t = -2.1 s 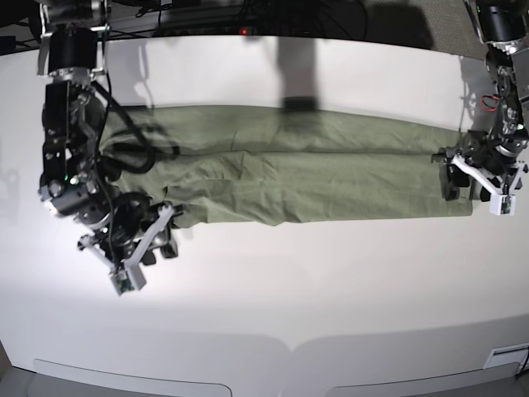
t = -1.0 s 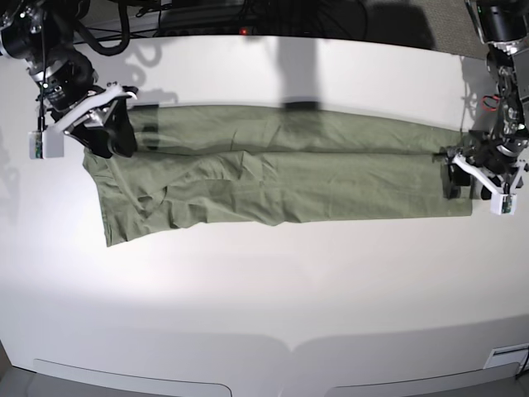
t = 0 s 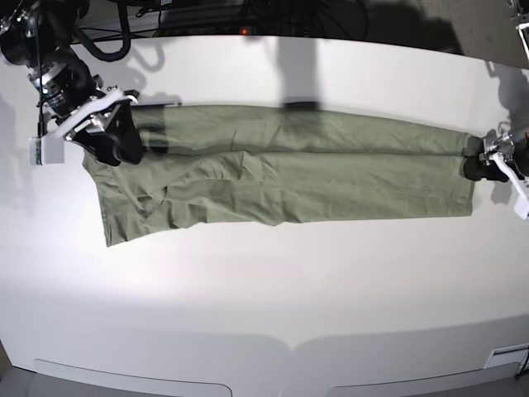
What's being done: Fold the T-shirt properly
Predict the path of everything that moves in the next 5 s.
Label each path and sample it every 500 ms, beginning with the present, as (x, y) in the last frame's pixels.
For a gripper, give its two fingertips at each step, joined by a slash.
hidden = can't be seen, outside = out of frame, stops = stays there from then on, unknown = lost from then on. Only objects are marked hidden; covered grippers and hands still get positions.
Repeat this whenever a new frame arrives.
olive green T-shirt: (268, 168) (268, 168) (268, 168) (268, 168) (268, 168) (268, 168) (268, 168) (268, 168) (268, 168) (249, 168) (236, 169)
robot's left gripper: (485, 180)/(462, 175) (475, 180)/(459, 188) (475, 179)/(459, 186) (475, 170)/(457, 171) (460, 169)/(444, 171) (449, 163)/(446, 164) (449, 170)/(445, 171) (461, 180)/(452, 182) (451, 182)/(450, 182) (400, 190)/(399, 190) (343, 195)/(342, 195)

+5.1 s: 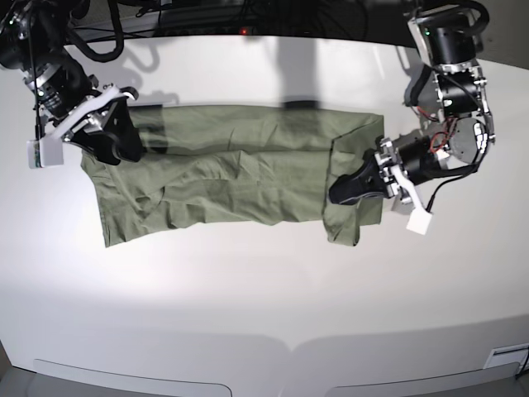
olive green T-shirt: (233, 169) (231, 168) (227, 168) (224, 167) (223, 167) (225, 167) (228, 168) (251, 171) (268, 173) stops
robot's left gripper: (334, 198)/(333, 198) (321, 191)/(320, 191) (300, 188)/(298, 188) (300, 192)/(294, 192) (296, 212)/(289, 211) (296, 184)/(284, 176) (331, 169)/(318, 161) (368, 175)/(354, 168) (384, 176)/(370, 170) stops
robot's right gripper: (133, 164)/(115, 171) (133, 164)/(115, 171) (133, 165)/(115, 171) (133, 165)/(115, 171) (133, 165)/(115, 172) (118, 196)/(99, 201) (118, 196)/(99, 201) (90, 191)/(70, 196) (90, 198)/(62, 201) (119, 203)/(100, 199) (164, 194)/(145, 192)

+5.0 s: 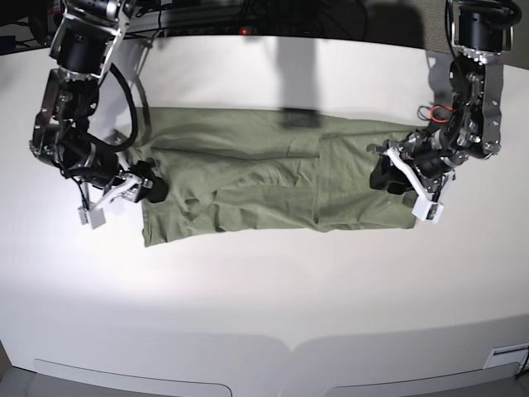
olive green T-shirt: (268, 173) (269, 172) (274, 174) (300, 174) (340, 173) (338, 198) (336, 209) (340, 205) (345, 197) (355, 180) (361, 172)
robot's left gripper: (382, 177)/(368, 171) (381, 177)/(367, 171) (381, 178)/(367, 172) (384, 193)/(369, 184) (430, 172)/(415, 162) (396, 160)/(380, 152) (372, 167)/(357, 159) (371, 191)/(354, 182) (423, 209)/(406, 200) (473, 213)/(456, 204) (456, 222)/(439, 215)
robot's right gripper: (164, 194)/(145, 192) (176, 190)/(164, 189) (180, 209)/(178, 209) (258, 212)/(256, 212) (311, 225)/(309, 225) (340, 254)/(337, 255) (342, 268)/(339, 269) (375, 250)/(372, 252) (386, 240)/(383, 243) (434, 192)/(427, 202) (381, 257)/(371, 266)

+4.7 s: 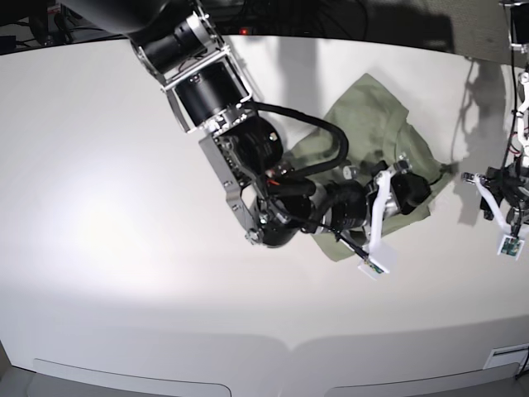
olive green T-shirt: (361, 172) (361, 172) (361, 176) (360, 179) (357, 178) (350, 171) (344, 165) (342, 165) (342, 165) (345, 163) (355, 150)
robot's left gripper: (497, 220)/(479, 212) (410, 211)/(393, 204) (341, 143)/(326, 133) (355, 123)/(340, 116) (385, 144)/(371, 136) (403, 166)/(388, 160) (398, 172)/(384, 165) (395, 172)/(382, 165) (395, 172)/(382, 165) (395, 172)/(381, 164) (397, 178)/(383, 170)
robot's right gripper: (434, 198)/(427, 208) (362, 260)/(353, 267) (348, 259)/(339, 264) (353, 221)/(345, 228) (302, 216)/(294, 222) (291, 152)/(284, 160) (312, 83)/(306, 93) (351, 101)/(345, 114) (337, 164)/(329, 176) (315, 166)/(308, 176) (331, 118)/(324, 128)

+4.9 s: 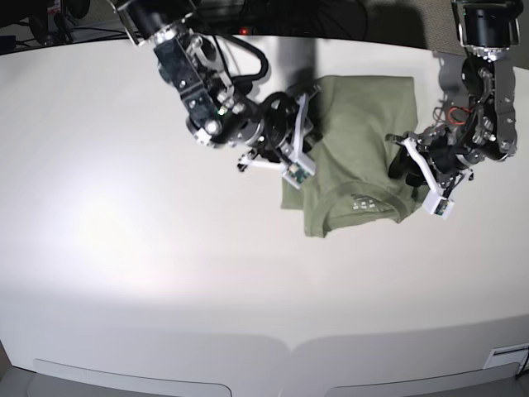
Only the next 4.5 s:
robot's left gripper: (399, 179)/(385, 171) (395, 174)/(382, 167) (411, 170)/(398, 162) (411, 190)/(398, 182) (461, 230)/(444, 222) (486, 128)/(469, 119) (466, 13)/(449, 3) outside outside outside
robot's right gripper: (329, 128)/(321, 139) (325, 121)/(317, 132) (322, 126)/(315, 137) (337, 152)/(330, 164) (313, 210)/(302, 222) (223, 128)/(211, 139) outside outside outside outside

